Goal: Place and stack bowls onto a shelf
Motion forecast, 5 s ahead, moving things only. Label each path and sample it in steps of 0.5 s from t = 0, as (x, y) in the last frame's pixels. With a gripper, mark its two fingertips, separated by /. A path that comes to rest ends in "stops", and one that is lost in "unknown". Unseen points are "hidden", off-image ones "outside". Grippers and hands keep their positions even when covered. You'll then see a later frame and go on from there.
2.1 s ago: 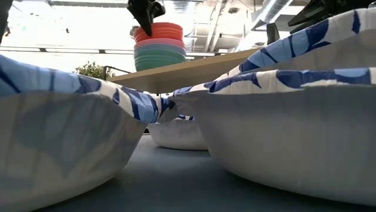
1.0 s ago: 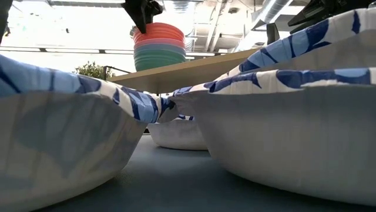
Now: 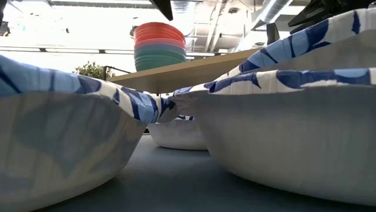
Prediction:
orange plastic bowl: (159, 35) (159, 39) (159, 39) (159, 40) (159, 43) stops
blue-patterned paper bowl: (187, 131) (187, 131) (187, 131) (187, 131) (187, 131) (187, 131) (187, 131) (186, 130) (184, 125) (172, 119) (138, 79)
left gripper: (170, 21)/(172, 17) outside outside (139, 24)/(140, 21) (138, 33)/(140, 30) outside (152, 64)/(159, 60) (145, 104)/(166, 103) (148, 119)/(164, 115) (144, 119)/(152, 116) (94, 61)/(101, 57)

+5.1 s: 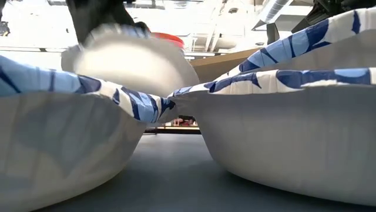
blue-patterned paper bowl: (130, 69) (166, 26) (204, 21) (217, 39) (226, 40) (232, 44) stops
blue-patterned paper bowl: (73, 132) (73, 132) (73, 132) (73, 132) (73, 132) (73, 132) (73, 132) (73, 132) (70, 128) (61, 71) (130, 16)
blue-patterned paper bowl: (281, 132) (281, 132) (281, 132) (281, 132) (281, 132) (281, 132) (281, 132) (281, 132) (280, 131) (280, 136) (281, 140)
left gripper: (82, 47)/(89, 42) outside outside (194, 34)/(198, 31) (197, 26)/(200, 23) (179, 29)/(186, 26) (139, 61)/(154, 59) (98, 92)/(122, 91) (96, 98)/(119, 93) outside outside

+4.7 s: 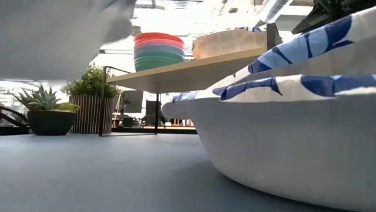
blue-patterned paper bowl: (58, 35) (178, 2) (215, 5) (228, 17) (230, 27) (232, 34) (236, 35) (238, 37) (242, 36) (246, 36) (247, 37)
left gripper: outside outside (182, 2)/(184, 0) (187, 25)/(189, 21) (190, 26)/(193, 19) (194, 26)/(198, 16) (197, 24)/(203, 15) (201, 26)/(204, 19) (207, 27)/(209, 20) (212, 27)/(214, 21) (211, 30)/(216, 22)

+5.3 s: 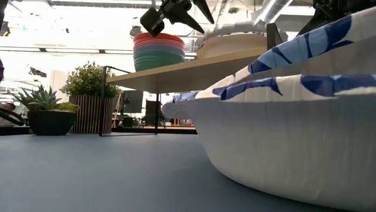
left gripper: (204, 33)/(213, 24) (179, 13)/(182, 0) outside outside outside outside outside (370, 28)/(348, 25) (374, 39)/(352, 34) (373, 58)/(343, 54) (371, 62)/(346, 61)
right gripper: (294, 35)/(296, 42) (294, 35)/(296, 42) (295, 37)/(297, 44) (296, 38)/(297, 45) (297, 41)/(298, 48) (298, 45)/(300, 52) stops

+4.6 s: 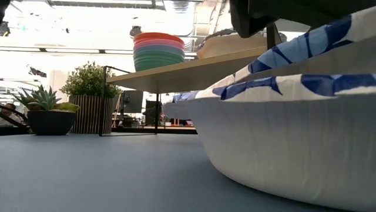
blue-patterned paper bowl: (237, 46) (237, 46) hidden hidden hidden hidden (236, 46) (230, 47) (225, 48) stops
blue-patterned paper bowl: (242, 42) (242, 42) hidden hidden hidden hidden (241, 42) (233, 43) (228, 44) stops
blue-patterned paper bowl: (301, 82) (302, 82) (294, 70) (279, 45) (259, 29) (236, 20) (220, 15) (231, 29) (227, 37) (225, 41) (225, 41)
blue-patterned paper bowl: (281, 140) (281, 139) (281, 131) (283, 132) (284, 136) stops
left gripper: (373, 62)/(341, 59) (371, 62)/(347, 61) outside outside outside outside outside (232, 12)/(238, 8) (226, 17)/(231, 12) outside outside

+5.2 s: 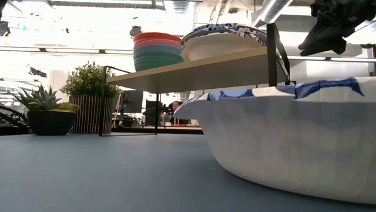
blue-patterned paper bowl: (225, 41) (225, 41) (225, 41) (225, 41) (225, 41) (225, 41) (225, 41) (225, 41) (224, 41) (220, 40) (216, 40)
blue-patterned paper bowl: (284, 136) (284, 136) (284, 136) (284, 136) (284, 136) (285, 134) hidden hidden hidden hidden (213, 32)
left gripper: outside outside outside (347, 57)/(320, 94) (341, 105)/(315, 111) (350, 112)/(331, 112) outside outside outside outside (209, 22)/(213, 19)

